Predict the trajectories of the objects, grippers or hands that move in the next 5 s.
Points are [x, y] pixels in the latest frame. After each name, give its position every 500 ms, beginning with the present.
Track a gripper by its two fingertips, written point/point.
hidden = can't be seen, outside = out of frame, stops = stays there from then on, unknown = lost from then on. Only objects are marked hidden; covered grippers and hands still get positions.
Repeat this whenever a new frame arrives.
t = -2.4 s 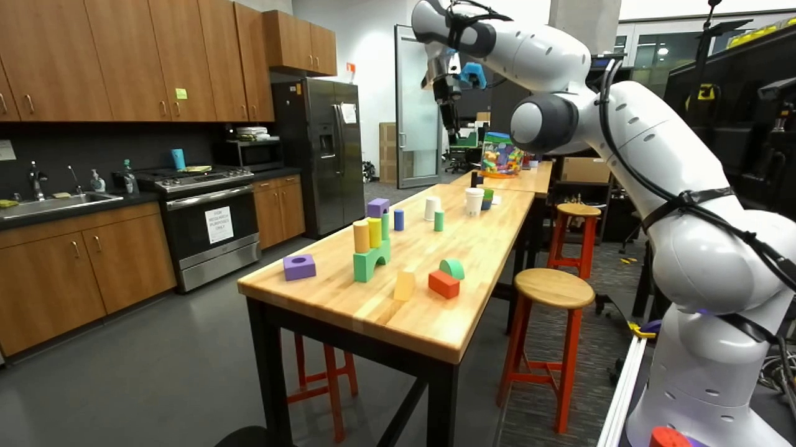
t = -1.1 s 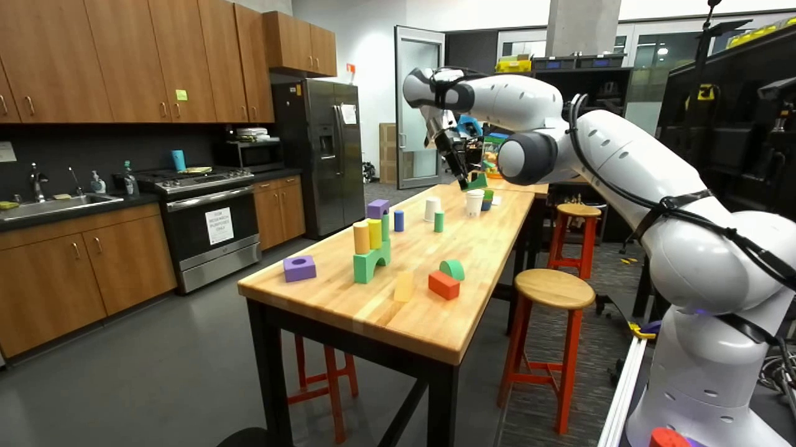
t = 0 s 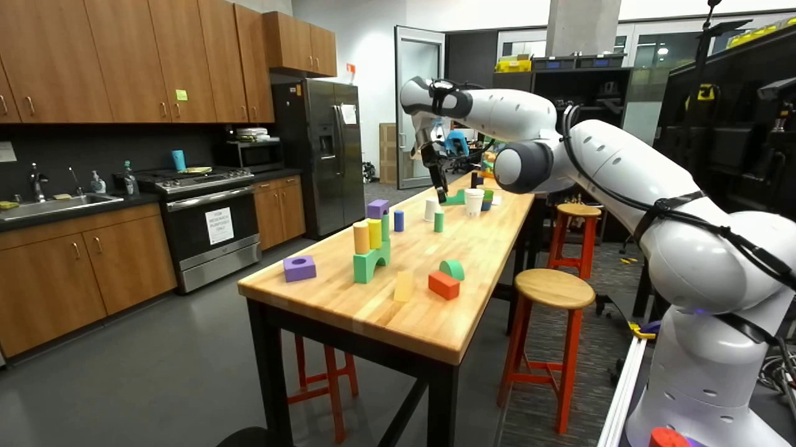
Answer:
green arch block: [453, 200] [442, 194] [434, 194] [433, 202] [442, 201] [452, 196] [450, 211] [442, 221] [434, 222] stops
gripper: [447, 205]/[444, 202] [431, 192]/[429, 189] [426, 196]/[423, 194] [425, 205]/[421, 205] [432, 208]/[431, 203] [445, 201]/[445, 190] [443, 220]/[442, 211] [436, 230]/[434, 222] [426, 231]/[423, 223] stops

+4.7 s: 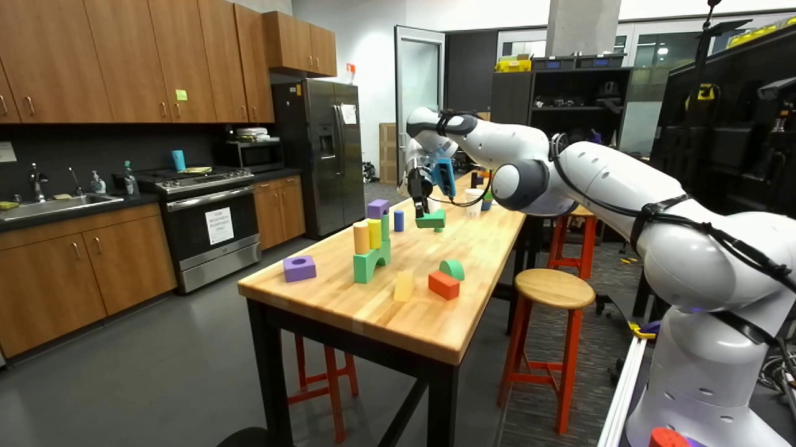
green arch block: [430, 220] [430, 215] [430, 211] [434, 195] [430, 183] [430, 192] [430, 202] [431, 205] stops
gripper: [423, 227]/[420, 218] [422, 226]/[419, 216] [422, 218]/[420, 207] [424, 202]/[423, 190] [421, 188]/[421, 176] [422, 197]/[421, 185] [422, 210]/[421, 198] stops

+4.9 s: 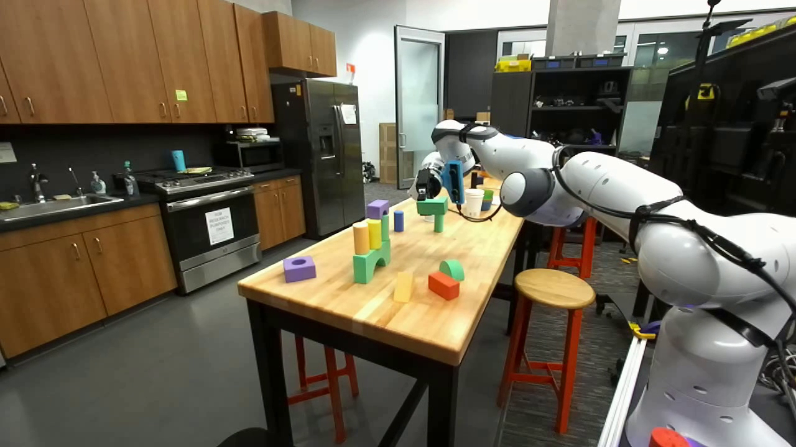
green arch block: [432, 207] [437, 224] [428, 272] stops
gripper: [424, 214]/[422, 201] [424, 216]/[421, 199] [426, 218]/[422, 189] [426, 218]/[422, 189] [428, 220]/[423, 192] [446, 213]/[438, 190] [462, 199]/[452, 185] [463, 200]/[453, 187] [466, 200]/[460, 188] [451, 192]/[454, 177] [431, 179]/[433, 161]

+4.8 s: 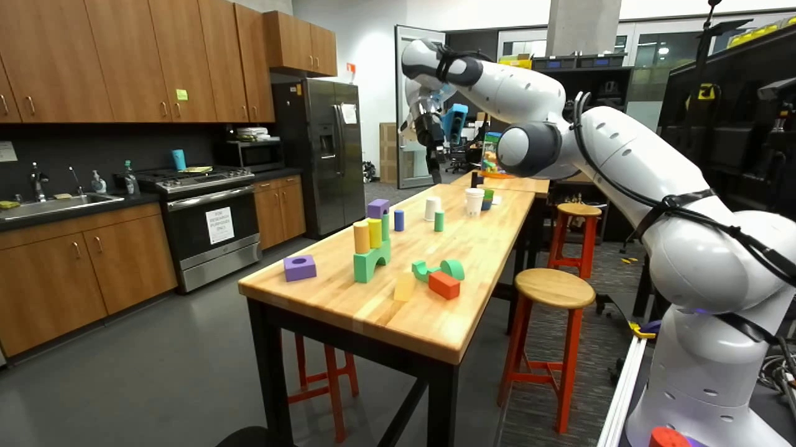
gripper: [439, 183]/[443, 165] [416, 173]/[416, 159] [412, 173]/[411, 160] [384, 150]/[380, 143] [371, 120]/[368, 120] [385, 110]/[385, 111] [408, 113]/[409, 110] [407, 115]/[408, 113] [420, 124]/[421, 122] [448, 122]/[453, 117] [459, 122]/[464, 118]

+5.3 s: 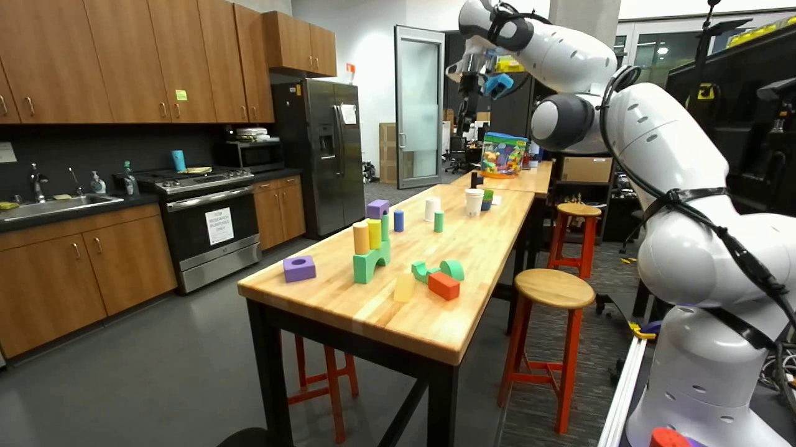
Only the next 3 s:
gripper: [459, 137]/[465, 133] [456, 166]/[461, 161] [455, 168]/[459, 164] [438, 185]/[442, 180] [439, 183]/[443, 179] [438, 173]/[443, 177] [437, 171]/[443, 177]

